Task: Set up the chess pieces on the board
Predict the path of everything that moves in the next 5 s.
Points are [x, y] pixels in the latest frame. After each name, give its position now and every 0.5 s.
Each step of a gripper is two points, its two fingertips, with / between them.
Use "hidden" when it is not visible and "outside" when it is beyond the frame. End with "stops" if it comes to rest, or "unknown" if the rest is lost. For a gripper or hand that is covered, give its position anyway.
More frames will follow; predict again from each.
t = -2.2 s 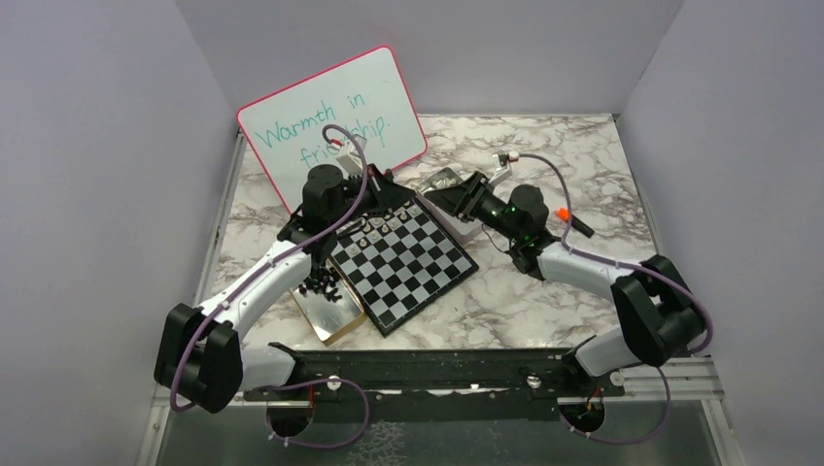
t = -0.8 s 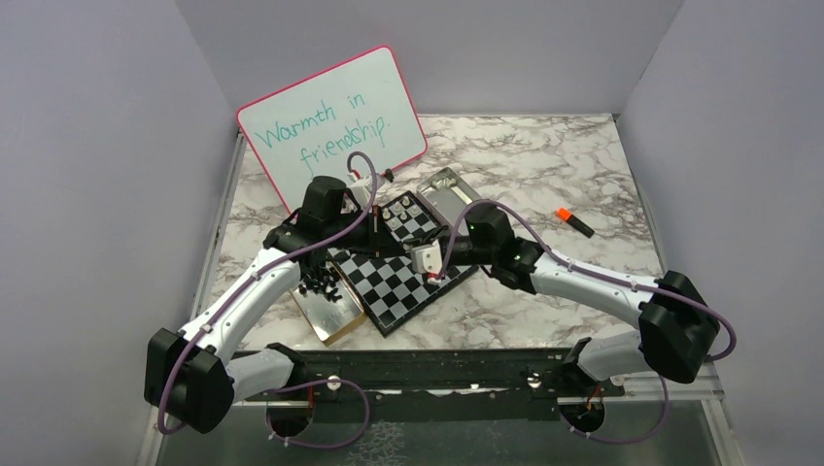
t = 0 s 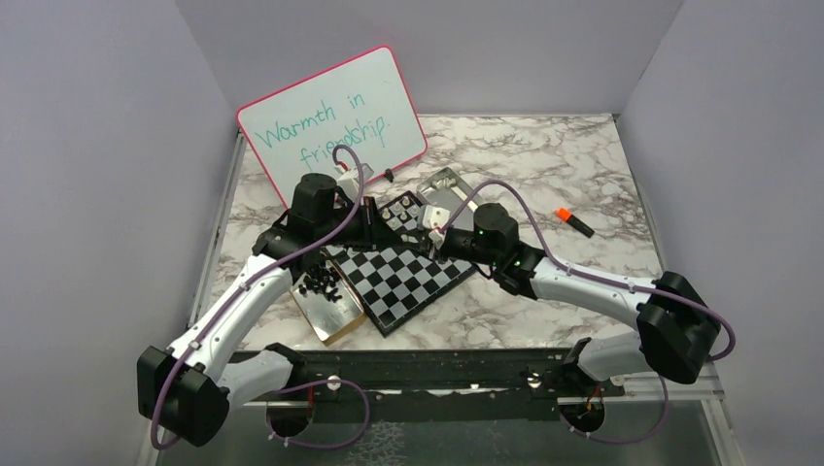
white chess piece: [406, 239] hidden hidden hidden hidden hidden hidden hidden hidden [354, 234] [355, 234]
robot's left gripper: [400, 239]/[402, 239] [394, 227]/[394, 227] [375, 215]/[375, 215] [347, 227]/[347, 227] [351, 226]/[351, 226] [353, 231]/[353, 231] [354, 232]/[355, 232] [356, 231]/[357, 231] stops
robot's right gripper: [399, 243]/[401, 235] [398, 252]/[405, 229] [406, 254]/[425, 220] [419, 256]/[442, 226] [423, 257]/[447, 226] [428, 254]/[453, 225] stops

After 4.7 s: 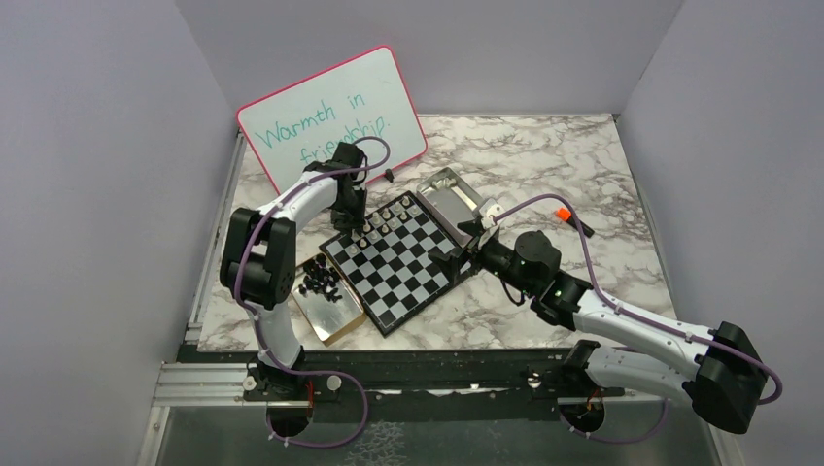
robot's left gripper: [354, 234]/[361, 234] [354, 232]/[362, 232] [356, 231]/[358, 231] [354, 231]/[356, 231] [354, 230]/[357, 230] [352, 229]/[360, 229] [340, 194]/[375, 196] [325, 218]/[362, 223] [322, 222]/[359, 229] stops
robot's right gripper: [430, 252]/[456, 224] [430, 252]/[456, 224] [430, 254]/[457, 226] [430, 254]/[457, 226] [430, 254]/[457, 226] [431, 253]/[459, 226] [430, 225]/[464, 212] [441, 183]/[458, 176] [436, 186]/[442, 182] [434, 190]/[440, 185] [436, 187]/[437, 186]

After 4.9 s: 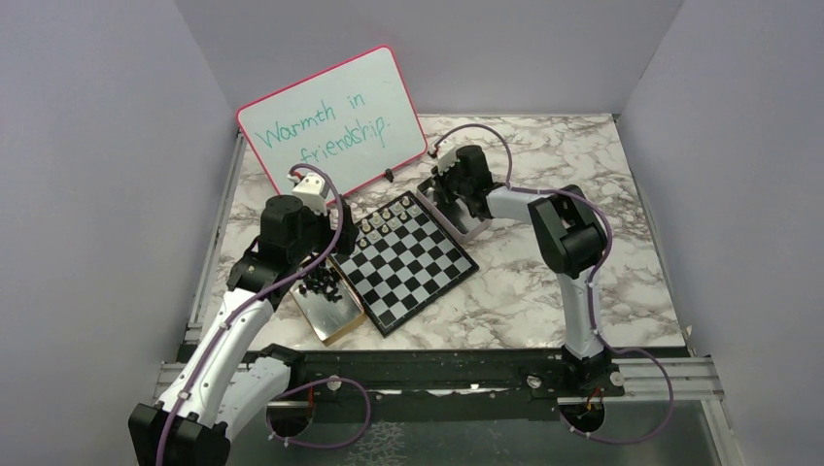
robot's right gripper: [435, 187]/[437, 186] [441, 179]/[442, 178] [435, 205]/[436, 204] [437, 269]/[438, 267] [434, 280]/[438, 276] [431, 274]/[434, 271] [428, 268]/[435, 259] [428, 270]/[434, 259] [435, 271]/[440, 262] [436, 271]/[442, 262] [443, 273]/[451, 265]

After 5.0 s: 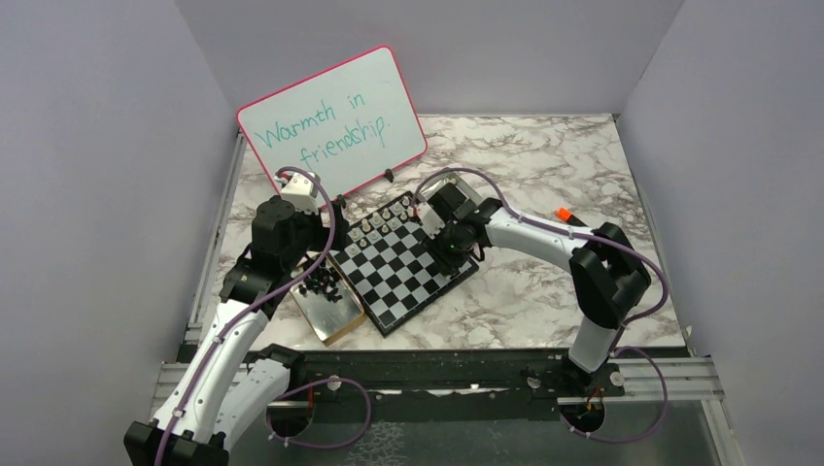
white chess pawn: hidden hidden hidden [449, 271] [445, 263] [432, 245] [415, 228] [407, 215] [407, 215] hidden hidden
robot's left gripper: [311, 217]/[347, 221] [312, 217]/[347, 222] [312, 217]/[347, 222] [311, 217]/[348, 222] [322, 222]/[357, 225] [361, 225]/[374, 225] [390, 225]/[398, 225] [397, 217]/[403, 217] [401, 213]/[403, 213] [403, 215]/[403, 215] [387, 229]/[387, 229]
robot's right gripper: [443, 273]/[450, 264] [447, 270]/[454, 263] [448, 269]/[453, 265] [450, 268]/[451, 267] [449, 261]/[449, 261] [426, 226]/[426, 226] [410, 211]/[411, 211] [407, 212]/[408, 212] [406, 212]/[407, 212] [406, 214]/[407, 214] [415, 219]/[429, 219]

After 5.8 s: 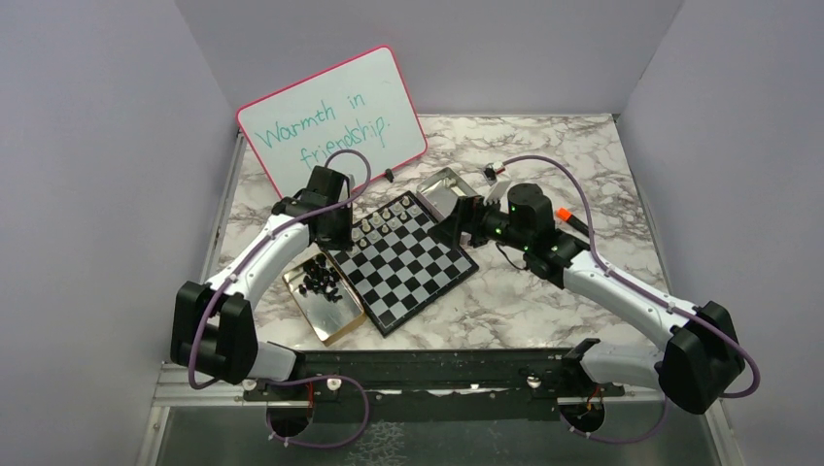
robot's left gripper: [350, 247]/[350, 247] [345, 251]/[345, 251] [342, 251]/[342, 251] [342, 251]/[342, 251] [340, 248]/[345, 248] [341, 224]/[356, 225] [331, 212]/[366, 216] [328, 219]/[363, 225] [311, 217]/[349, 222] stops
robot's right gripper: [429, 231]/[454, 224] [430, 233]/[455, 226] [431, 233]/[456, 227] [431, 232]/[457, 226] [432, 231]/[458, 226] [443, 220]/[476, 219] [437, 203]/[463, 198] [444, 192]/[452, 180] [448, 188]/[450, 176] [446, 194]/[446, 184] [451, 192]/[450, 184]

